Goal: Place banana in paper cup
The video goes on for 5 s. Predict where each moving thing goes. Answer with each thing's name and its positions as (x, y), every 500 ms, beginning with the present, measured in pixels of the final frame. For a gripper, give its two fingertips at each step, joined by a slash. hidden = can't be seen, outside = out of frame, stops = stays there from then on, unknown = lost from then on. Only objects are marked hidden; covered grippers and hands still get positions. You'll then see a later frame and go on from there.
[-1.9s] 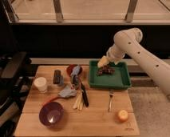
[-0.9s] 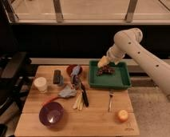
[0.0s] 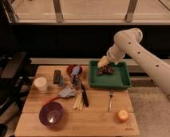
robot's right gripper: (116, 65)/(100, 68) (116, 65)/(100, 68) (113, 74)/(97, 76) (104, 83)/(88, 86) (103, 84)/(87, 86) (96, 88)/(80, 91) (92, 95)/(75, 95) (91, 97)/(74, 95) (88, 100)/(72, 95) (84, 104)/(68, 99) (83, 105)/(67, 99)

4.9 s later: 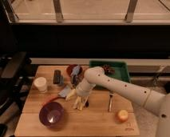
banana peel: (79, 102) (79, 102) (77, 101) (75, 100) (69, 96) (52, 97) (46, 97) (46, 92) (46, 85) (45, 82) (38, 83)
robot's right gripper: (83, 105)/(67, 99) (82, 106)/(67, 100) (78, 106)/(70, 102) (76, 104)/(75, 104) (72, 100)/(70, 99) (56, 99)/(55, 99) (51, 99)/(50, 100) (51, 96)/(50, 96) (51, 88)/(50, 88) (50, 83)/(49, 84) (42, 84)/(39, 86)

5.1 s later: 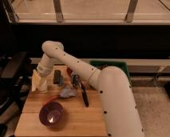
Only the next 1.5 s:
robot's right gripper: (42, 84)/(38, 87) (47, 83)/(35, 88) (47, 82)/(34, 88) (52, 73)/(38, 79)

